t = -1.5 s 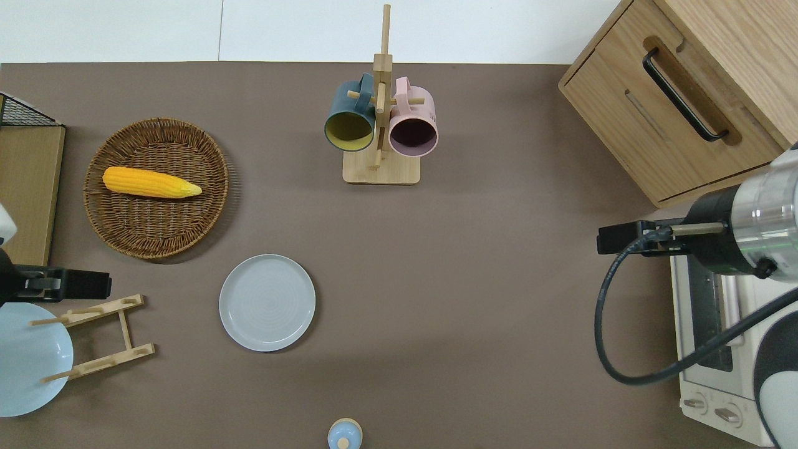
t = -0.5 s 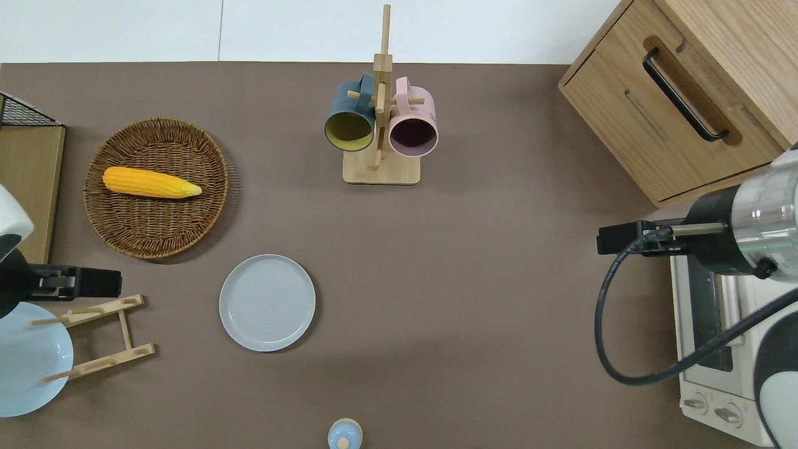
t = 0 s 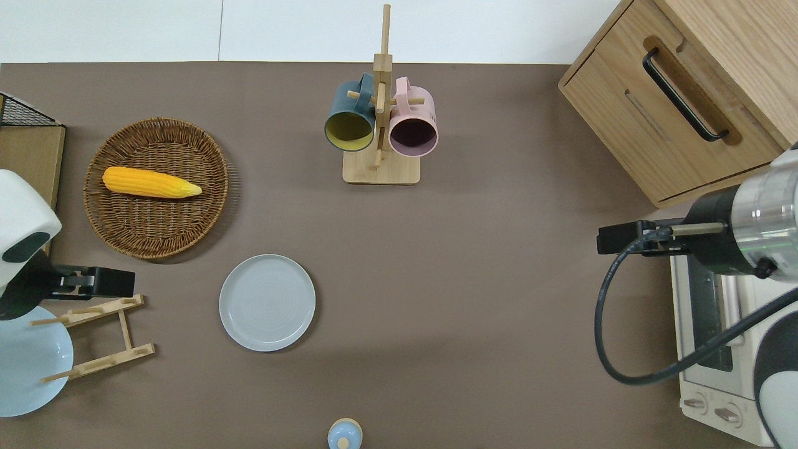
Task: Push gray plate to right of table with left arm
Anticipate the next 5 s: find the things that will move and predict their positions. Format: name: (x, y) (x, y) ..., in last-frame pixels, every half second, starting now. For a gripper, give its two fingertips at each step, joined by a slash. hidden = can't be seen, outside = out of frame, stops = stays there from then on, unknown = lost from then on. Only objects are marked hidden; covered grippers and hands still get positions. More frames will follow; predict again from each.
gray plate: (267, 303) (267, 303) (267, 303) (267, 303) (267, 303) (267, 303) (266, 303) (267, 303) (275, 300) (282, 300) (298, 301)
robot's left gripper: (131, 289)/(57, 289) (166, 280)/(103, 280) (195, 282)/(141, 282) (213, 289)/(165, 290) (225, 300)/(180, 302) (227, 306)/(194, 309) (226, 308)/(208, 310) (223, 308)/(222, 309) (231, 309)/(229, 309) (242, 309)/(240, 310) (256, 310)/(255, 310)

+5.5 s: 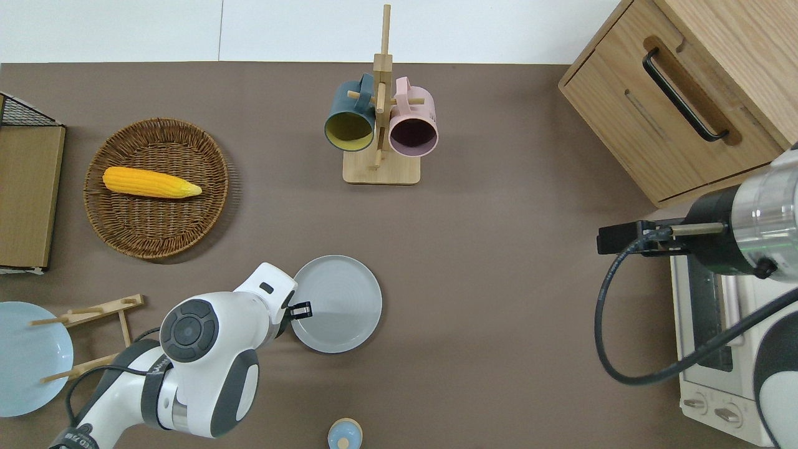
gray plate: (334, 303) (358, 307) (381, 311) (406, 314) (433, 316) (453, 315) (472, 314) (479, 314) stops
robot's left gripper: (292, 315)/(290, 315) (313, 319)/(312, 319) (338, 322)/(337, 322) (363, 324)/(361, 325) (391, 326)/(389, 326) (409, 325)/(408, 325) (427, 324)/(425, 324) (440, 325)/(426, 328) (457, 322)/(415, 329) (427, 315)/(384, 323) (370, 307)/(325, 313)

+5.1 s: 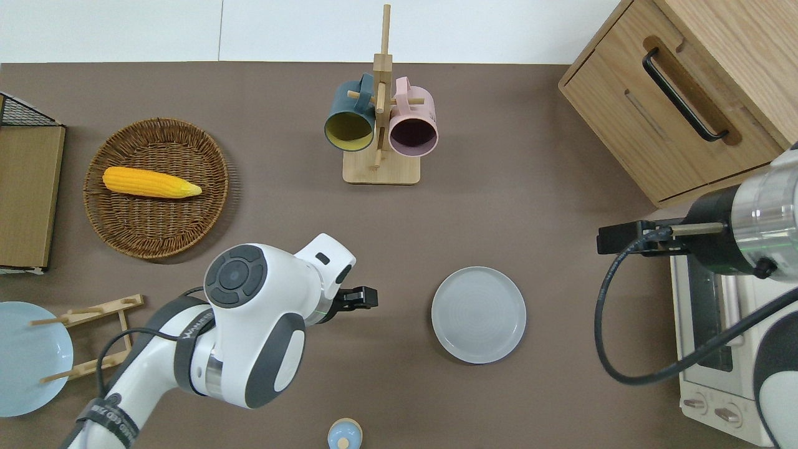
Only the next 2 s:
robot's left gripper: (360, 306)/(314, 311) (323, 295)/(273, 299) (274, 281)/(218, 284) (202, 281)/(135, 285) (171, 266)/(98, 272)

